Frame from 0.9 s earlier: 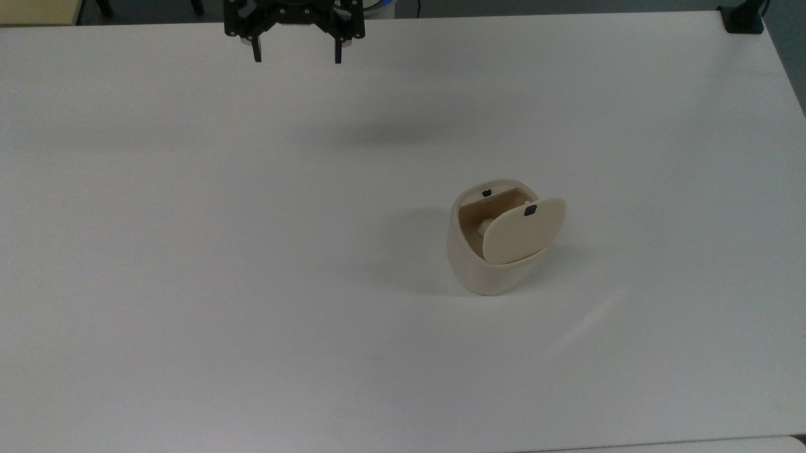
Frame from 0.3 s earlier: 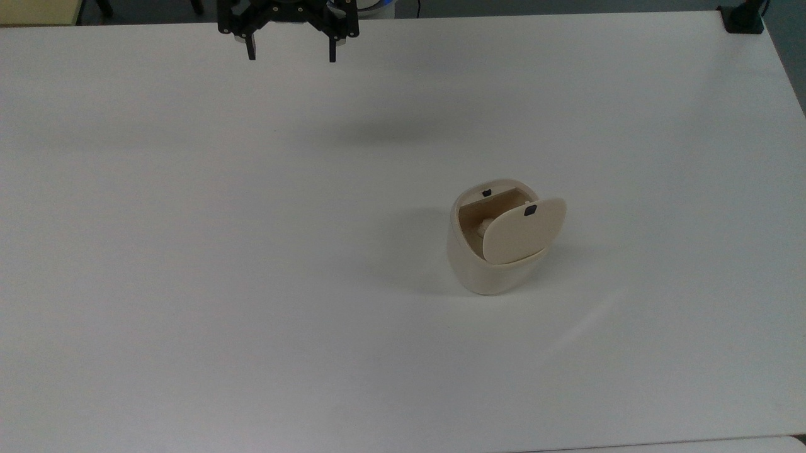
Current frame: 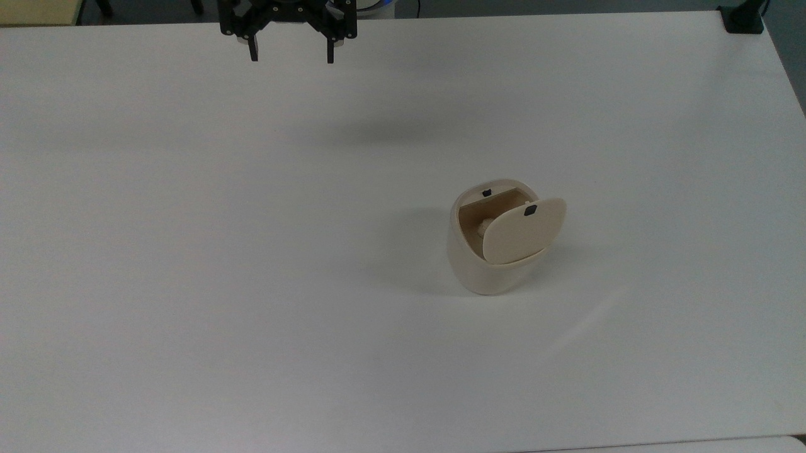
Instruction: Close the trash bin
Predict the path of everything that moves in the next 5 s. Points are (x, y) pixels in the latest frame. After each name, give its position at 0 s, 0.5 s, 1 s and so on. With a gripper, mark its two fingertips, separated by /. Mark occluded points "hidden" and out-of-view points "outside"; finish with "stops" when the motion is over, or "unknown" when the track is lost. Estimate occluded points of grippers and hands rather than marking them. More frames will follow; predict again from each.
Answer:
beige trash bin lid: (524, 232) (524, 232) (524, 232) (524, 232) (524, 232) (524, 231) (521, 229) (506, 222) stops
gripper: (258, 56)/(328, 59) (282, 64)/(307, 65) (308, 71)/(308, 71) (389, 140)/(389, 140) (502, 191)/(503, 191) (549, 223)/(549, 223) (528, 225)/(529, 225) (489, 205)/(490, 205) (483, 208)/(483, 207) (458, 192)/(458, 191) (324, 100)/(325, 100)

